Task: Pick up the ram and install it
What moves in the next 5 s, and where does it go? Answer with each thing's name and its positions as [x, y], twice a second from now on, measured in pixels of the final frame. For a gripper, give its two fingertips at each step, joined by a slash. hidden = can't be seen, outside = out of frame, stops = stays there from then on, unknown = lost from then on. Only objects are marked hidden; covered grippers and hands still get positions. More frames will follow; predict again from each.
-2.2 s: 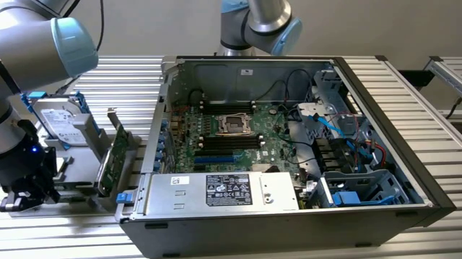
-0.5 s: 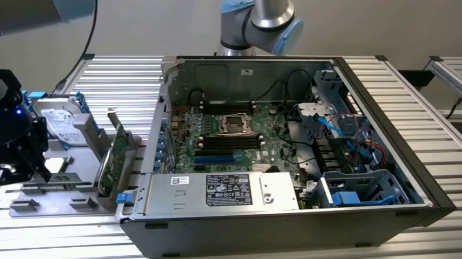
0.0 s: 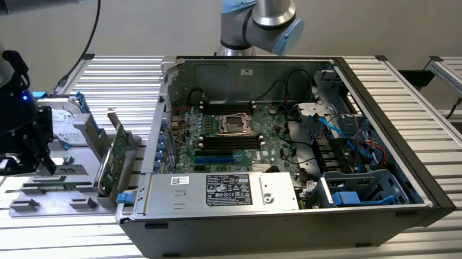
green RAM stick: [40, 170] [47, 162] [53, 153] [61, 144] [72, 136] [84, 128] [97, 121] [111, 116] [122, 112] [131, 109] [139, 106]
gripper: [49, 172]/[48, 174] [54, 163]/[53, 165] [61, 154]/[60, 156] [69, 145]/[68, 147] [80, 137]/[79, 139] [92, 128]/[91, 130] [106, 121]/[106, 123] [121, 117]/[120, 118] [131, 113]/[131, 115] [139, 110]/[139, 111] [146, 107]/[146, 109]

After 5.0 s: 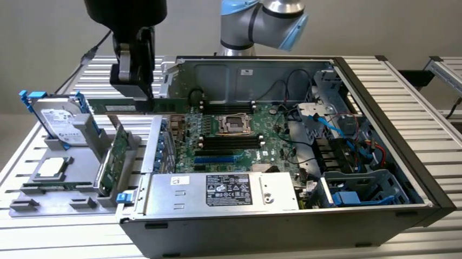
green RAM stick: [139, 106] [146, 103] [152, 100] [159, 98] [166, 95] [172, 93] [179, 90] [185, 88] [191, 86] [198, 84] [204, 81]
gripper: [146, 107]/[146, 109] [153, 104]/[152, 106] [159, 101]/[159, 103] [166, 98]/[166, 100] [172, 96]/[172, 97] [178, 93]/[178, 95] [185, 91]/[185, 92] [191, 88]/[191, 90] [197, 86]/[197, 87] [203, 83]/[203, 85] [209, 81]/[209, 83]

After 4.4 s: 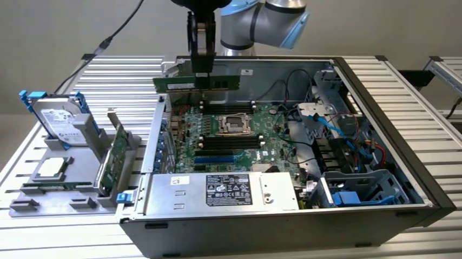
green RAM stick: [196, 84] [203, 82] [210, 79] [217, 77] [224, 75] [231, 73] [236, 73] [237, 76] [238, 78] [238, 82] [237, 85]
gripper: [202, 84]/[202, 85] [208, 82]/[208, 83] [214, 79]/[214, 81] [221, 77]/[221, 78] [228, 74]/[228, 75] [237, 73]/[237, 74] [240, 73]/[240, 74] [240, 75]/[240, 76] [240, 79]/[240, 80] [240, 82]/[240, 83] [240, 84]/[240, 85]

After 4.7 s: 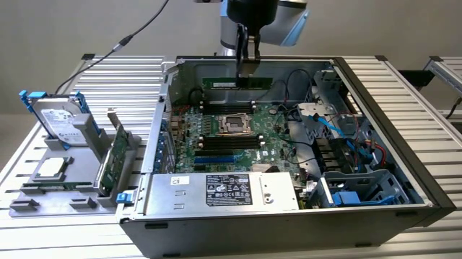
green RAM stick: [238, 83] [237, 86] [237, 89] [236, 92] [236, 94] [236, 95] [236, 95] [236, 96] [235, 97] [235, 101] [235, 104]
gripper: [240, 83]/[240, 84] [240, 85]/[240, 86] [240, 87]/[240, 88] [239, 90]/[239, 91] [239, 94]/[239, 95] [239, 95]/[239, 96] [239, 95]/[239, 96] [239, 95]/[239, 96] [239, 96]/[239, 98] [238, 100]/[238, 101] [238, 104]/[238, 105]

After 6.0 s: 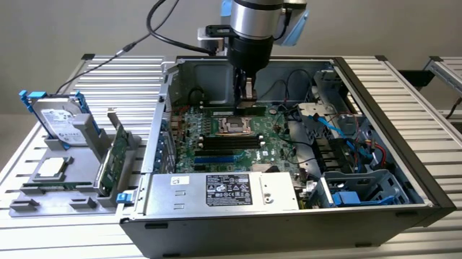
green RAM stick: [235, 112] [235, 117] [234, 121] [234, 124] [234, 127] [234, 130] [233, 133] [233, 135] stops
gripper: [238, 112]/[238, 113] [238, 116]/[238, 118] [237, 120]/[238, 121] [237, 123]/[237, 125] [237, 127]/[237, 128] [237, 130]/[237, 131] [237, 133]/[237, 134] [236, 135]/[237, 137] stops

